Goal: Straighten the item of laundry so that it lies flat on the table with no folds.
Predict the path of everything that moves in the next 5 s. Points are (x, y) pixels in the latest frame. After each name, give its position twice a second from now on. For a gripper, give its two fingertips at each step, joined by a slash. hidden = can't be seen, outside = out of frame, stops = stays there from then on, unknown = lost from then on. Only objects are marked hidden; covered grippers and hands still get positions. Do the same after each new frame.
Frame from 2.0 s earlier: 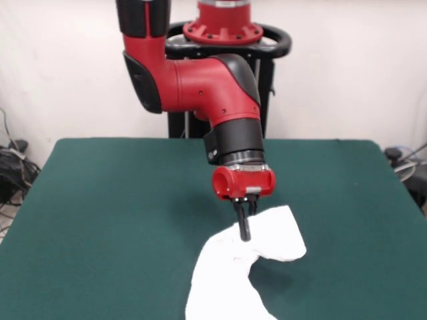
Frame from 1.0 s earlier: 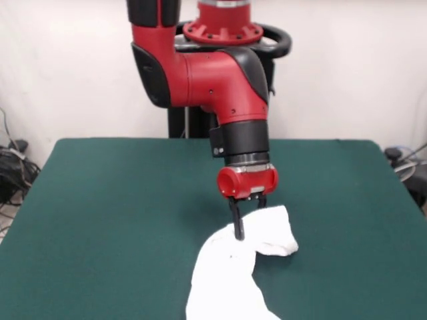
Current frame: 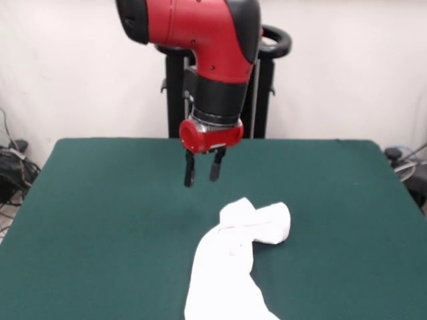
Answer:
gripper: (212, 178)/(196, 183) (216, 187)/(198, 192) (231, 200)/(213, 207) (240, 188)/(223, 196) (244, 186)/(228, 195) (255, 195)/(240, 204) (255, 195)/(240, 204) (254, 195)/(240, 204) (255, 198)/(240, 206) (261, 205)/(246, 212) (265, 202)/(252, 209)

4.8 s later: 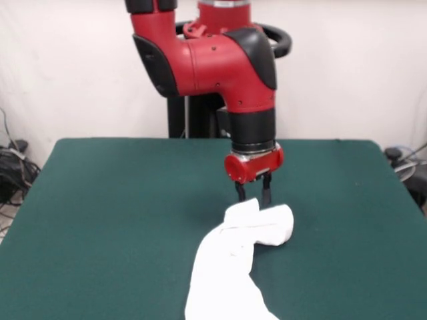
gripper: (267, 204)/(253, 212) (261, 196)/(249, 203) (247, 186)/(235, 192) (234, 184)/(222, 187) (228, 192)/(213, 194) (223, 199)/(208, 202) (237, 211)/(221, 216) (253, 216)/(238, 223) (276, 214)/(262, 221) (282, 213)/(269, 219) (281, 213)/(268, 218)

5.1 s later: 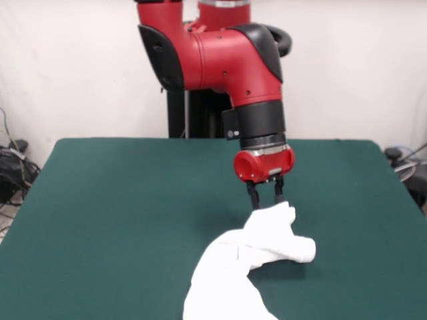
gripper: (281, 213)/(268, 218) (282, 213)/(268, 218) (286, 213)/(271, 217) (283, 212)/(268, 215) (282, 213)/(267, 217) (283, 218)/(268, 223) (284, 221)/(271, 227) (273, 224)/(273, 224) (263, 223)/(263, 223) (222, 197)/(222, 197) (206, 175)/(206, 175)

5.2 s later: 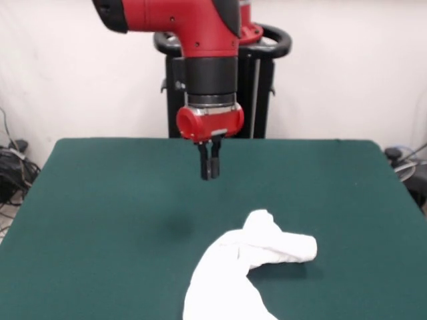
gripper: (215, 176)/(215, 176) (237, 184)/(237, 184) (254, 188)/(254, 188) (261, 191)/(261, 191) (286, 196)/(286, 196) (286, 200)/(286, 200) (285, 207)/(285, 207) (278, 215)/(278, 215) (260, 210)/(251, 218) (247, 208)/(238, 216) (228, 210)/(216, 218)

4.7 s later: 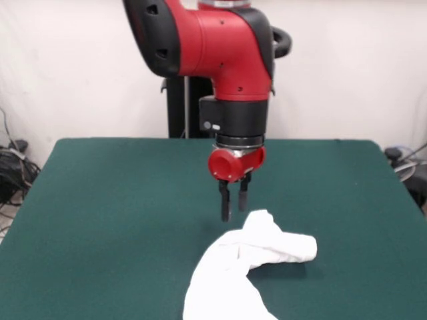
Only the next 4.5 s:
gripper: (239, 209)/(229, 216) (226, 211)/(214, 219) (245, 217)/(233, 226) (261, 215)/(250, 225) (270, 215)/(260, 225) (270, 215)/(259, 225) (266, 220)/(266, 220) (266, 219)/(266, 219) (263, 202)/(263, 202) (255, 178)/(255, 178)

